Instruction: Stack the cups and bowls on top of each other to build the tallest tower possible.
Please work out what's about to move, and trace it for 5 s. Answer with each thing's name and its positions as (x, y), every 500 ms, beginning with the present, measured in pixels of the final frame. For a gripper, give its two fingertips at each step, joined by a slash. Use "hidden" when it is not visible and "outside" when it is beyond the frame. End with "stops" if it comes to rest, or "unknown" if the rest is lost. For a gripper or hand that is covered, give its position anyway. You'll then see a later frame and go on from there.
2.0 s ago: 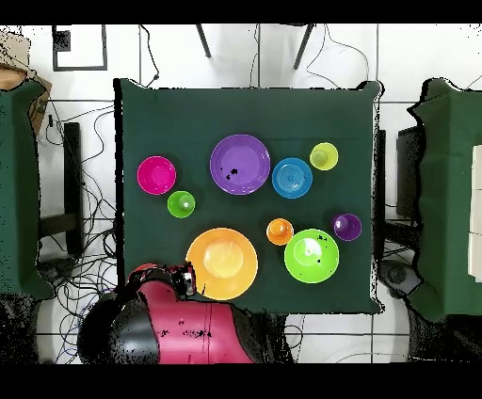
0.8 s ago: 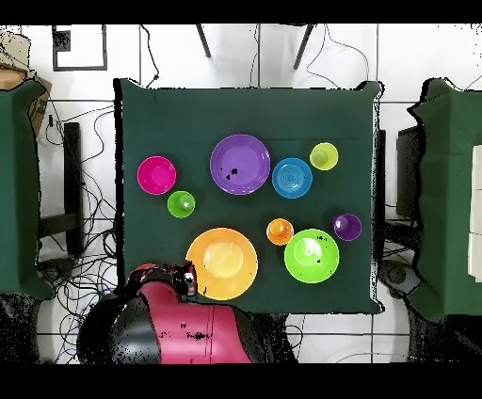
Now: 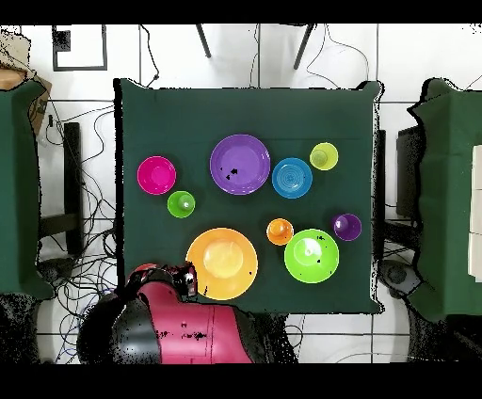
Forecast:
gripper: (170, 264)/(190, 263) (174, 263)/(193, 262) (178, 264)/(197, 263) (182, 260)/(198, 260) (189, 265)/(204, 266) (192, 263)/(207, 264) (190, 255)/(206, 257) (199, 248)/(216, 251) (210, 249)/(227, 253) (211, 254)/(228, 258) (210, 259)/(227, 262)

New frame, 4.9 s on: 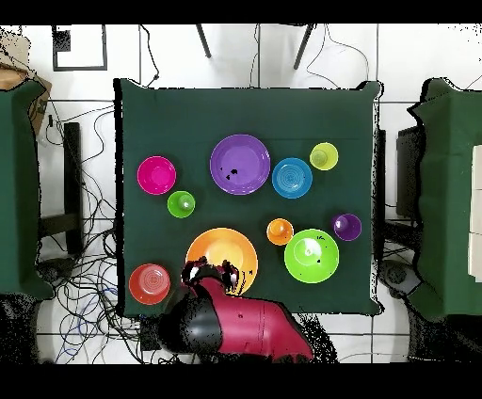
gripper: (210, 258)/(227, 261) (205, 268)/(222, 270) (203, 278)/(220, 280) (200, 283)/(216, 284) (195, 277)/(211, 278) (198, 266)/(213, 267) (200, 260)/(216, 261) (206, 258)/(222, 259) (210, 253)/(227, 255) (214, 236)/(231, 238) (217, 219)/(234, 221)

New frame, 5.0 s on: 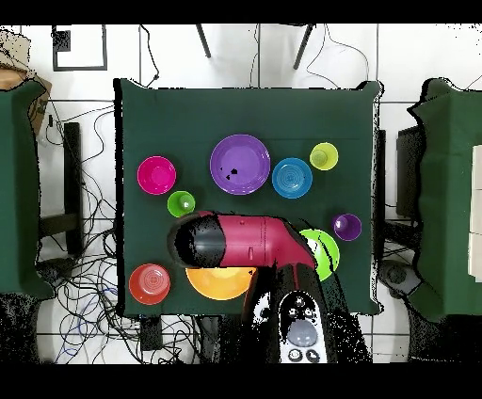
gripper: (217, 219)/(234, 221) (217, 221)/(233, 223) (216, 223)/(232, 224) (216, 223)/(231, 224) (216, 221)/(232, 223) (217, 217)/(233, 219) (221, 213)/(237, 215) (222, 213)/(238, 216) (224, 212)/(240, 214) (227, 200)/(243, 202) (228, 193)/(245, 195)

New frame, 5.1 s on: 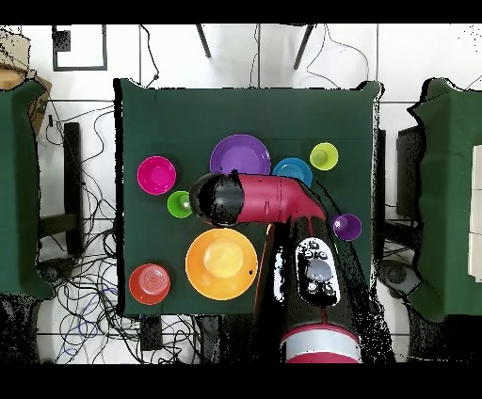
gripper: (228, 193)/(244, 195) (228, 193)/(244, 195) (228, 195)/(243, 197) (229, 192)/(244, 194) (230, 186)/(245, 189) (229, 186)/(244, 189) (228, 186)/(244, 189) (229, 182)/(246, 185) (231, 174)/(248, 177) (234, 158)/(251, 161) (233, 148)/(250, 151)

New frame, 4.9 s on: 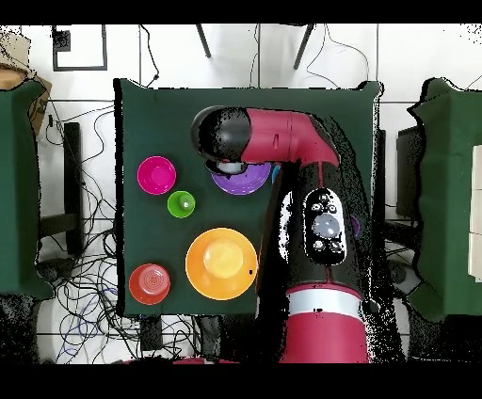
gripper: (233, 150)/(250, 153) (232, 144)/(249, 146) (233, 135)/(250, 137) (234, 133)/(250, 135) (233, 133)/(250, 135) (233, 133)/(249, 135) (227, 131)/(243, 133) (218, 126)/(235, 128) (217, 126)/(234, 128) (218, 133)/(235, 135) (222, 145)/(238, 145)

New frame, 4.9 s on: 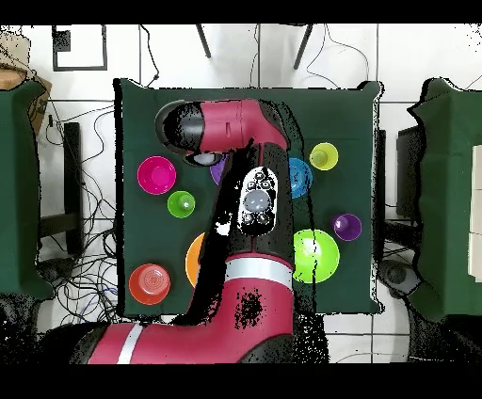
gripper: (222, 144)/(238, 144) (230, 156)/(245, 157) (233, 158)/(248, 159) (229, 150)/(244, 152) (223, 144)/(239, 145) (213, 143)/(229, 144) (209, 142)/(225, 144) (211, 143)/(227, 144) (209, 143)/(225, 144) (206, 143)/(222, 145) (207, 150)/(222, 152)

